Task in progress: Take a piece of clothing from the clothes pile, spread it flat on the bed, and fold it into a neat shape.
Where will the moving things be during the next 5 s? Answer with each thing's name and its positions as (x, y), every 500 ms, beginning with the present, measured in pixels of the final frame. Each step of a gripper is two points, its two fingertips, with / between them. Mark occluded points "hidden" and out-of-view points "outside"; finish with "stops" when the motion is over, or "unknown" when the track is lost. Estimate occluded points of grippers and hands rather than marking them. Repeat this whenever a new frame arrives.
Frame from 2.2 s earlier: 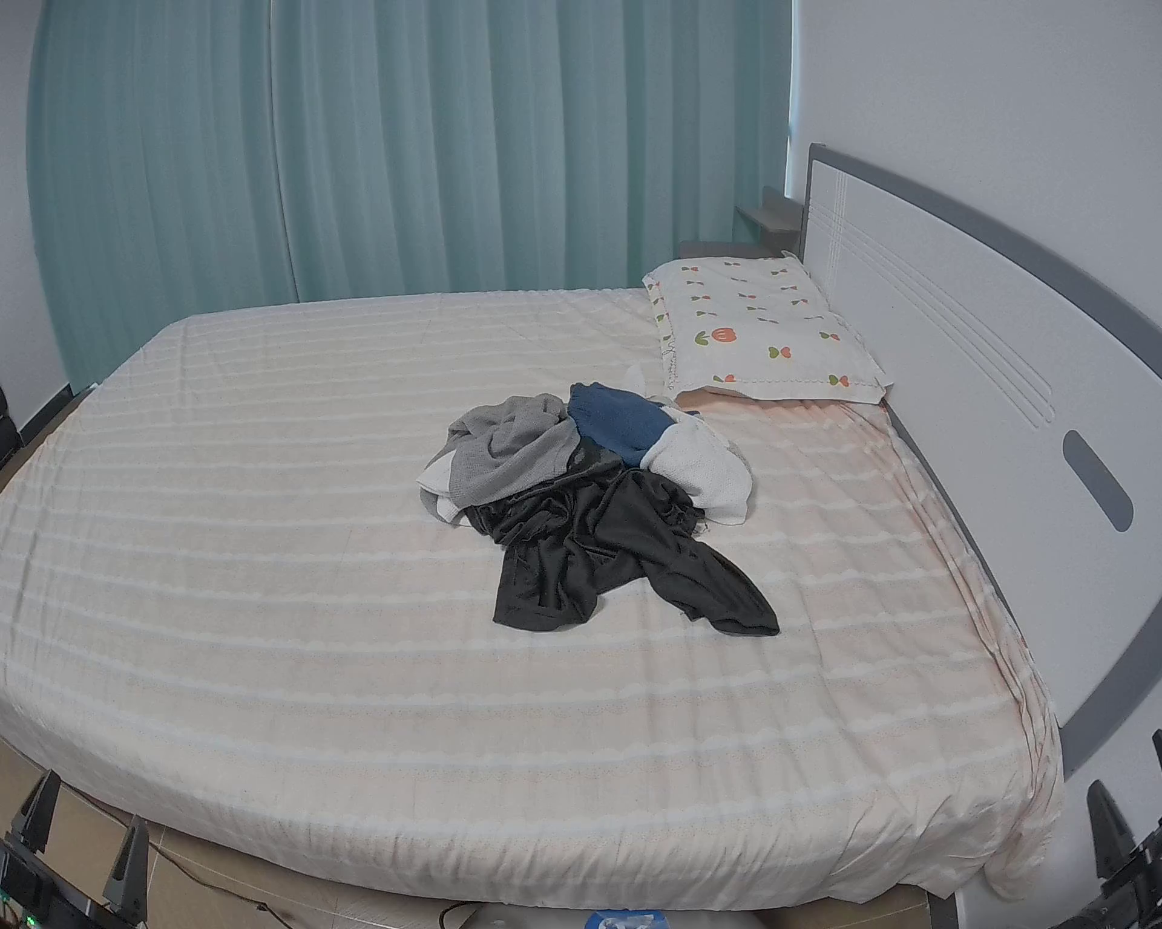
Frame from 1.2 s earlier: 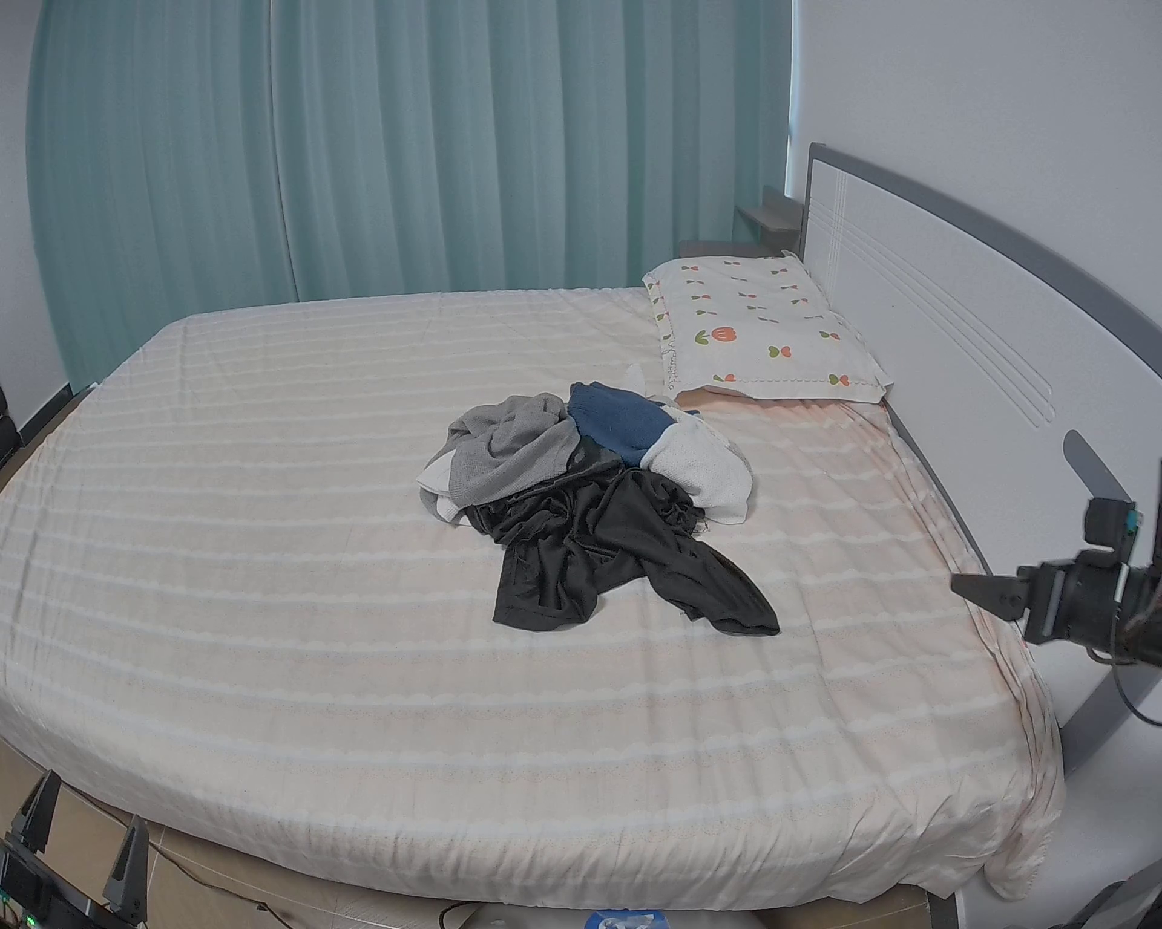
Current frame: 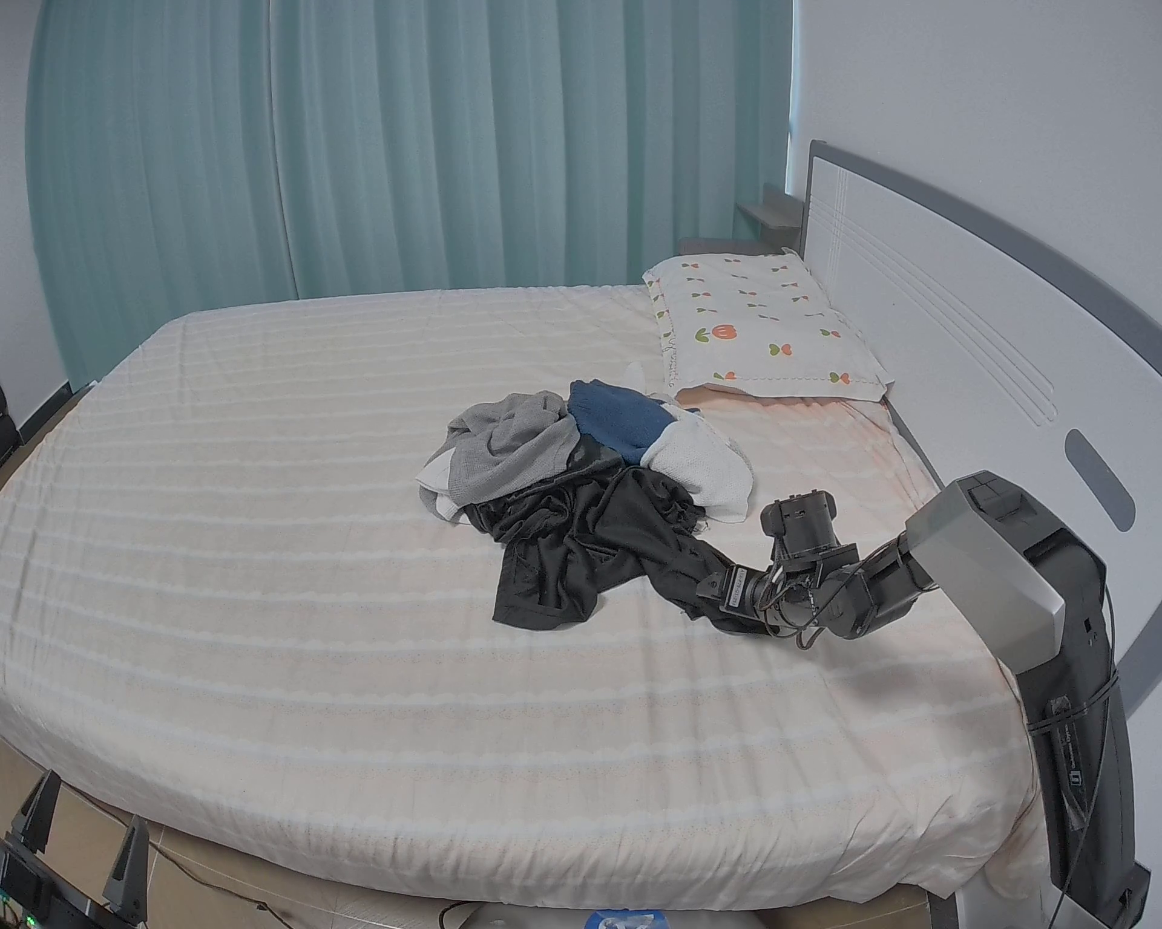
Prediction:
black T-shirt: (612, 550) (611, 550) (618, 554) (632, 561) (646, 568) (647, 572) (648, 576) (648, 582) (650, 586) (664, 577) (688, 565)
robot's left gripper: (57, 773)/(138, 818) (56, 773)/(137, 818) (56, 773)/(137, 817) (56, 773)/(136, 816) (22, 675)/(95, 730) (181, 594)/(270, 635) (393, 613)/(485, 637) (543, 666)/(627, 670) (537, 648)/(620, 644) (524, 617)/(604, 606) (508, 607)/(582, 588)
robot's right gripper: (705, 580)/(770, 600) (714, 599)/(725, 602) (734, 605)/(739, 606) (764, 595)/(768, 597) (781, 564)/(785, 566) (778, 561)/(782, 563) (777, 566)/(781, 569) (764, 573)/(768, 576) (767, 547)/(771, 550) (768, 504)/(773, 507) (791, 401)/(795, 404)

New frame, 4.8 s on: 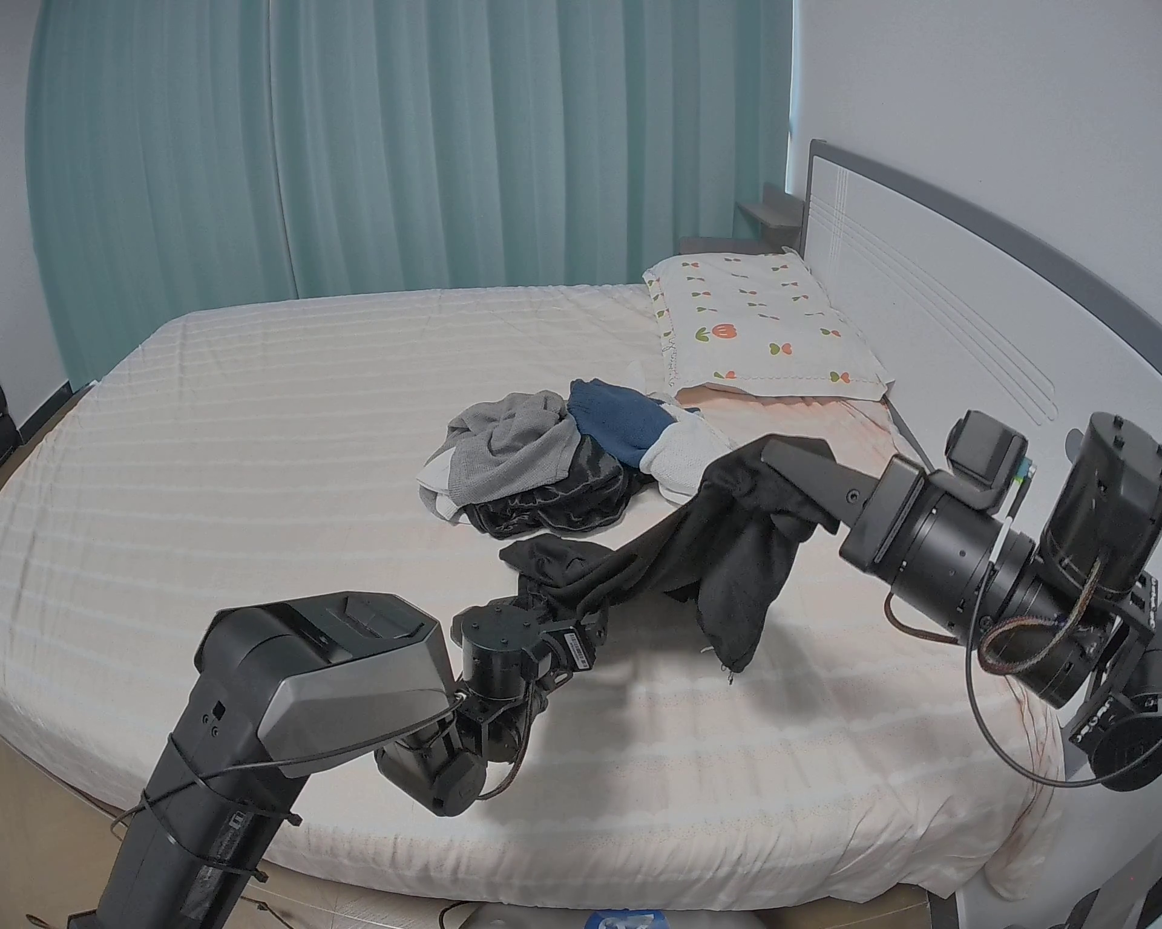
black T-shirt: (683, 564) (697, 567) (690, 595) (663, 632) (654, 651) (654, 630) (648, 621) (654, 607) (660, 593) (663, 595) (663, 608)
robot's left gripper: (521, 611)/(599, 597) (512, 617)/(567, 604) (517, 618)/(522, 617) (465, 597)/(469, 595) (451, 624)/(456, 622) (453, 630)/(457, 627) (443, 616)/(447, 613) (440, 614)/(445, 611) (398, 581)/(402, 578) (371, 586)/(375, 583) (369, 584)/(373, 581)
robot's right gripper: (779, 436)/(783, 439) (804, 405)/(808, 409) (816, 446)/(819, 449) (812, 487)/(815, 490) (820, 560)/(824, 563) (826, 558)/(829, 561) (824, 556)/(827, 559) (828, 547)/(832, 549) (811, 469)/(815, 471) (813, 481)/(817, 484) (794, 492)/(798, 494)

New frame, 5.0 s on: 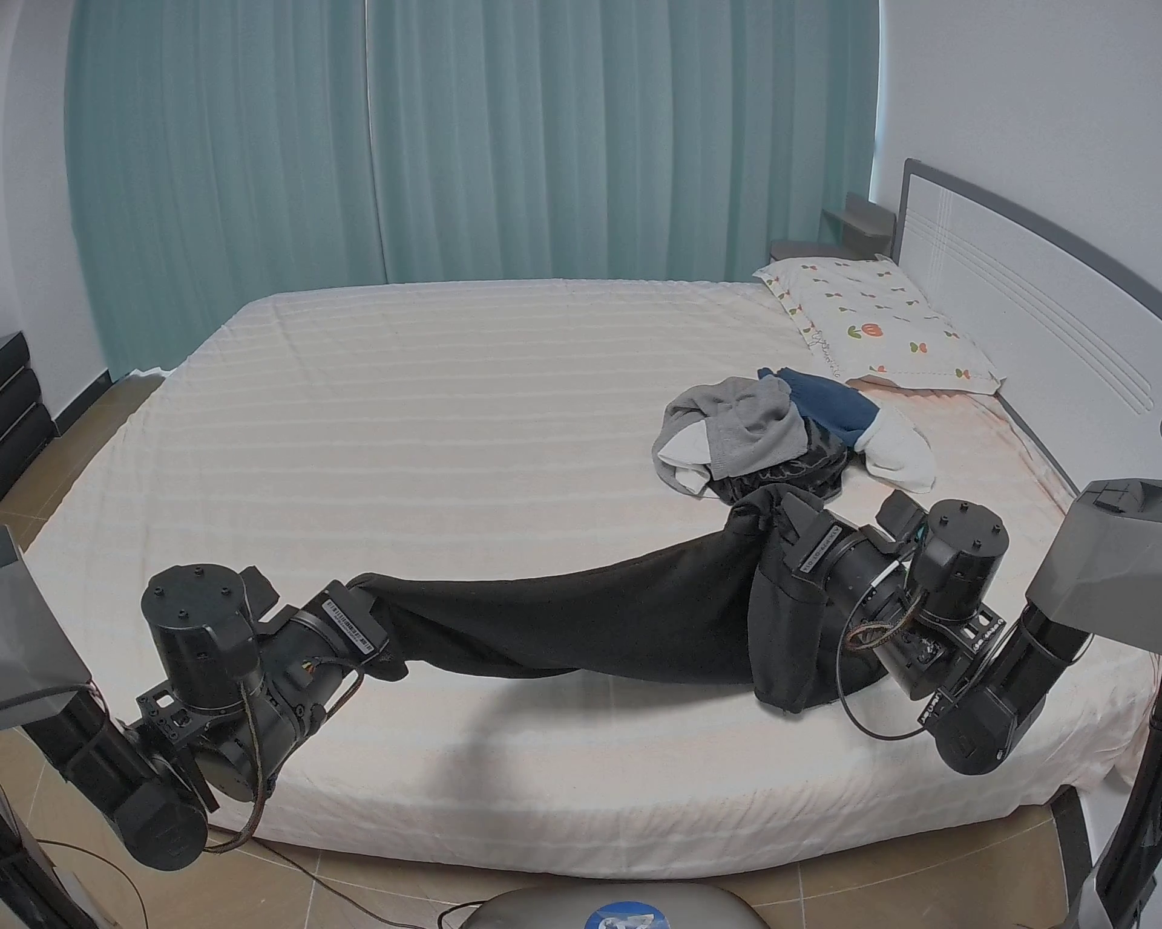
black T-shirt: (663, 608) (663, 613) (663, 617) (663, 631) (656, 625) (662, 592) (664, 508) (670, 495) (653, 529) (647, 586) (647, 647)
robot's left gripper: (369, 584)/(373, 581) (368, 586)/(372, 582) (369, 588)/(374, 585) (380, 595)/(385, 591) (395, 609)/(400, 606) (384, 588)/(389, 585) (347, 468)/(352, 463) (339, 392)/(343, 387) (389, 422)/(393, 418) (433, 460)/(436, 456) (458, 486)/(461, 483)
robot's right gripper: (794, 492)/(798, 494) (790, 491)/(795, 493) (790, 492)/(794, 494) (793, 511)/(797, 513) (794, 525)/(799, 527) (862, 454)/(866, 456) (975, 224)/(979, 229) (939, 159)/(944, 164) (891, 228)/(895, 231) (843, 324)/(848, 326) (824, 427)/(828, 429)

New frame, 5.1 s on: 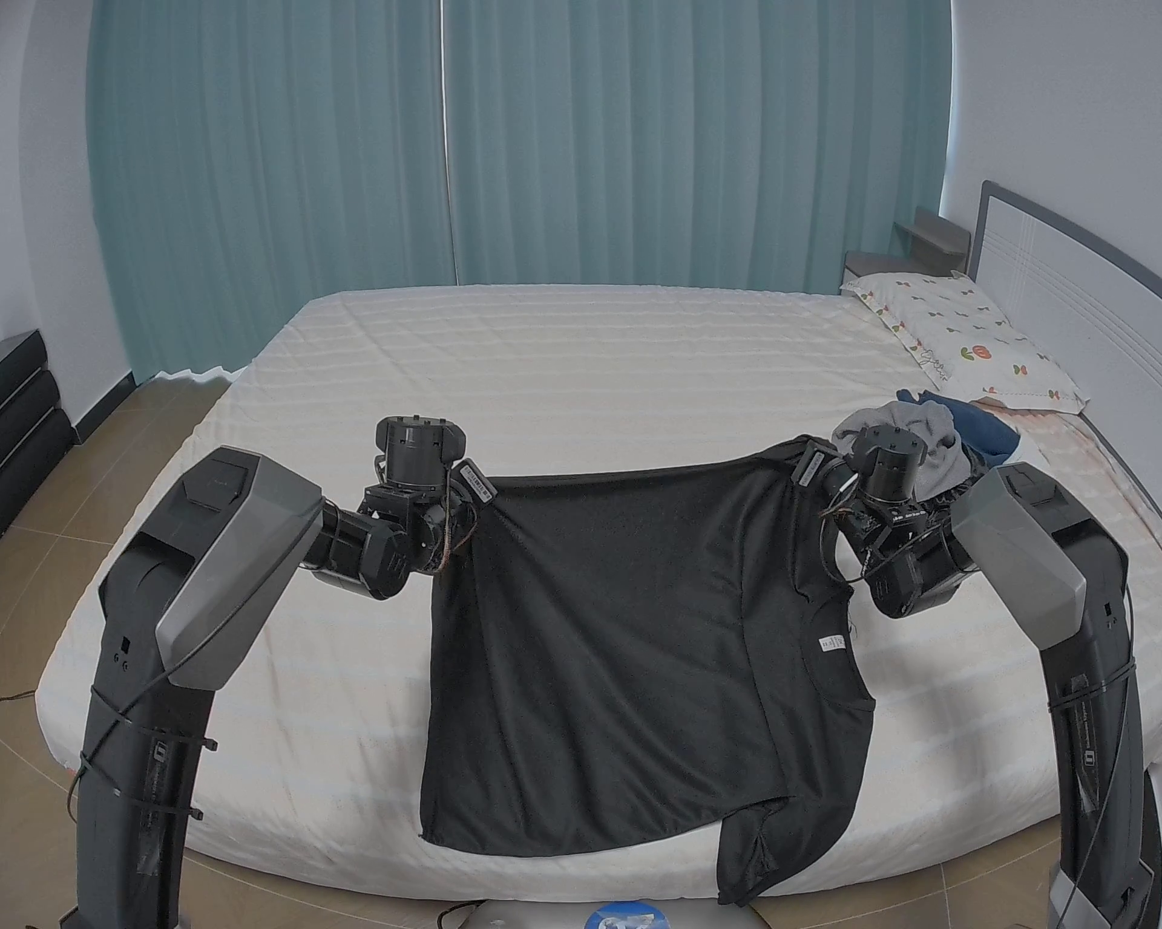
black T-shirt: (646, 659) (646, 686) (646, 686) (646, 686) (646, 686) (646, 678) (645, 658) (630, 651) (593, 654) stops
robot's left gripper: (460, 494)/(465, 491) (423, 572)/(479, 528) (397, 559)/(446, 507) (398, 577)/(443, 516) (391, 651)/(439, 589) (397, 706)/(439, 638) (408, 715)/(450, 651) (421, 722)/(465, 659) (380, 728)/(437, 680) (350, 756)/(414, 718) (359, 769)/(426, 734)
robot's right gripper: (819, 438)/(827, 442) (806, 501)/(862, 526) (831, 540)/(879, 576) (834, 577)/(881, 619) (846, 618)/(894, 659) (848, 658)/(889, 700) (844, 666)/(881, 709) (843, 663)/(879, 706) (835, 667)/(873, 709) (833, 681)/(871, 722) (829, 686)/(869, 725)

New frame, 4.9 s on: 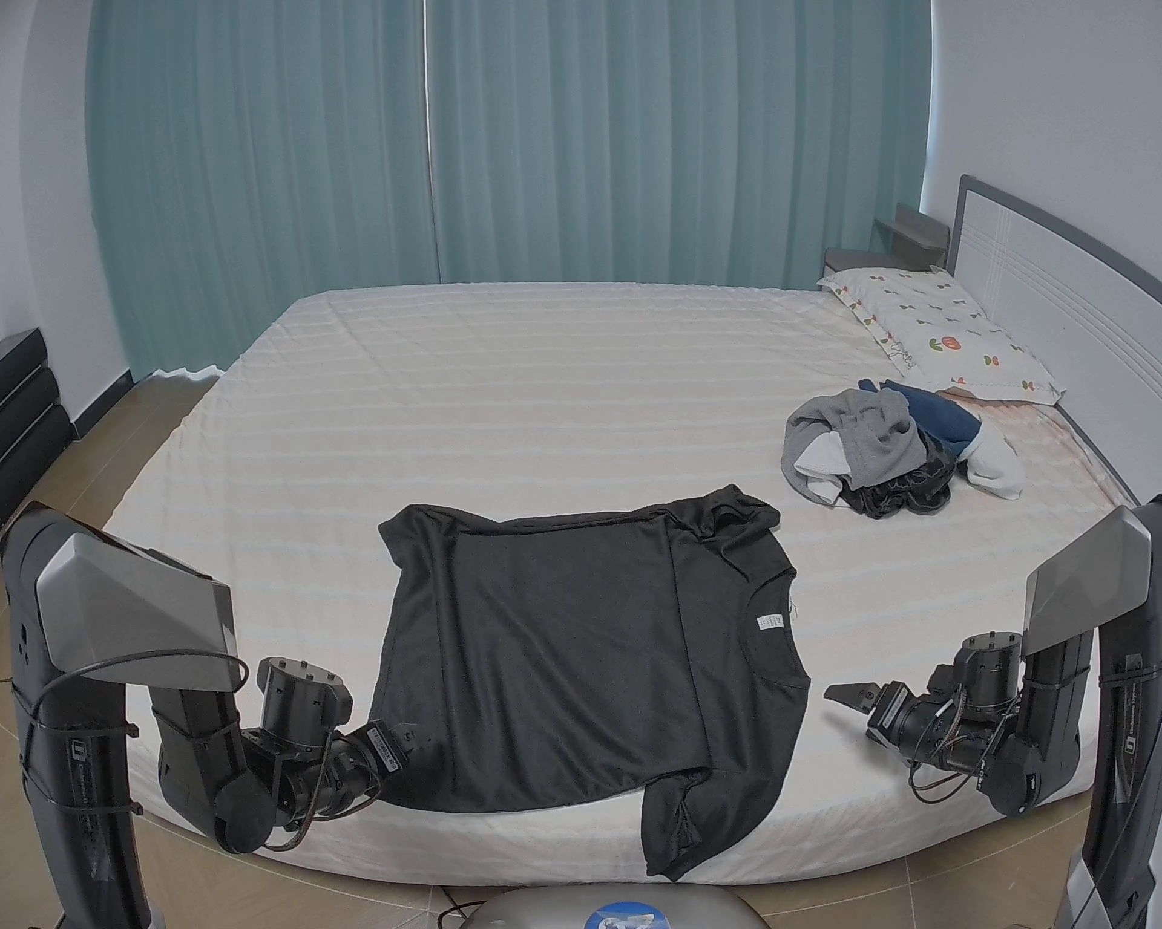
black T-shirt: (592, 659) (591, 657) (588, 653) (581, 651) (579, 651) (597, 655) (601, 663) (602, 667) (601, 668) (604, 669) (613, 673)
robot's left gripper: (359, 766)/(425, 731) (374, 760)/(380, 757) (337, 744)/(341, 743) (304, 717)/(308, 716) (296, 714)/(300, 713) (288, 726)/(292, 724) (287, 762)/(292, 762) (293, 780)/(299, 780) (274, 767)/(347, 755) (281, 730)/(345, 702) (286, 728)/(350, 698)
robot's right gripper: (831, 684)/(870, 724) (820, 687)/(861, 725) (786, 690)/(833, 723) (760, 699)/(813, 724) (795, 713)/(797, 714) (845, 708)/(848, 710) (882, 685)/(884, 687) (873, 698)/(881, 702) (879, 646)/(920, 679) stops

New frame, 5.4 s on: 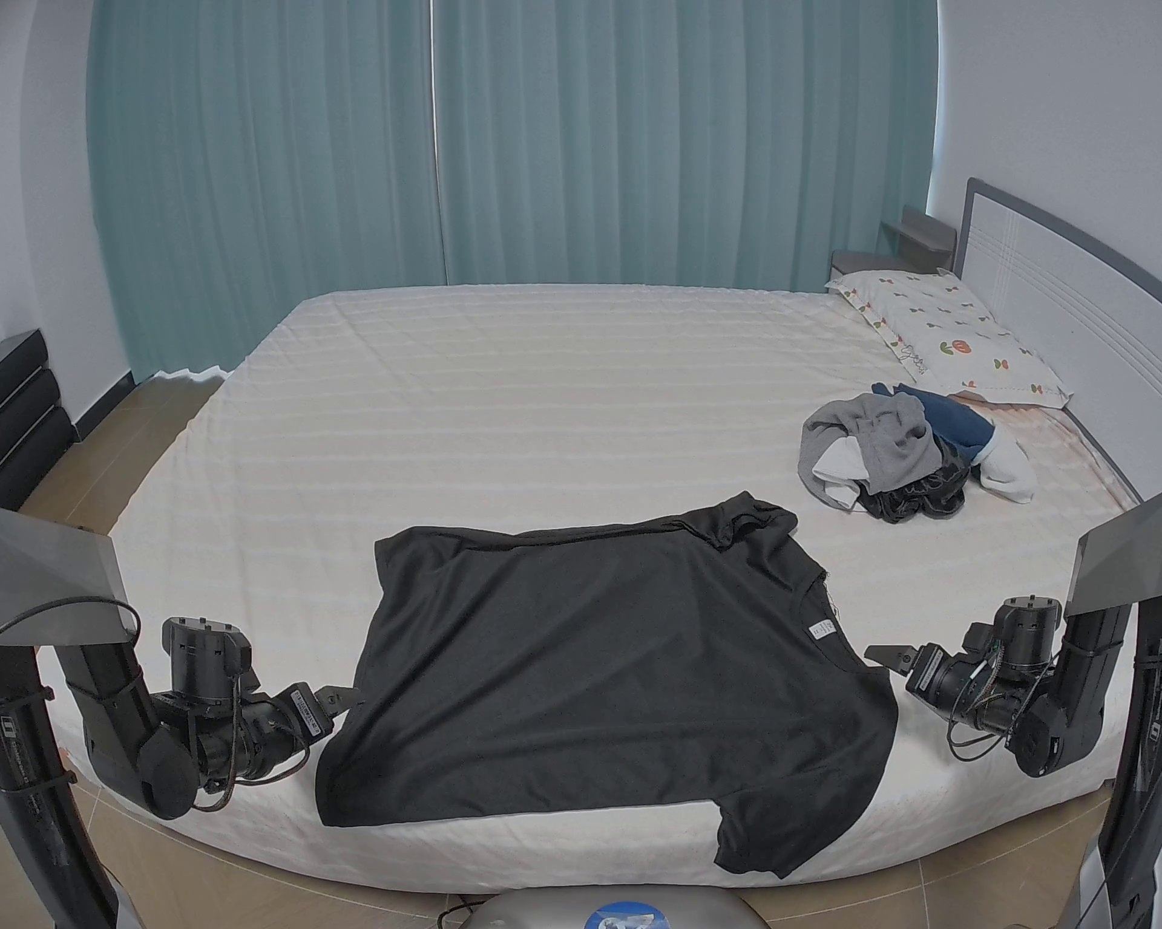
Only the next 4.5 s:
black T-shirt: (619, 677) (621, 704) stops
robot's left gripper: (299, 731)/(359, 695) (313, 734)/(368, 691) (323, 740)/(377, 696) (327, 740)/(380, 695) (334, 742)/(386, 694) (332, 719)/(383, 670) (335, 629)/(384, 578) (360, 582)/(406, 533) (362, 584)/(406, 537) (380, 548)/(383, 544)
robot's right gripper: (872, 643)/(913, 677) (850, 609)/(892, 643) (827, 560)/(869, 596) (812, 568)/(841, 592) (843, 562)/(845, 565) (857, 551)/(859, 553) (848, 551)/(860, 567) (834, 544)/(867, 588) stops

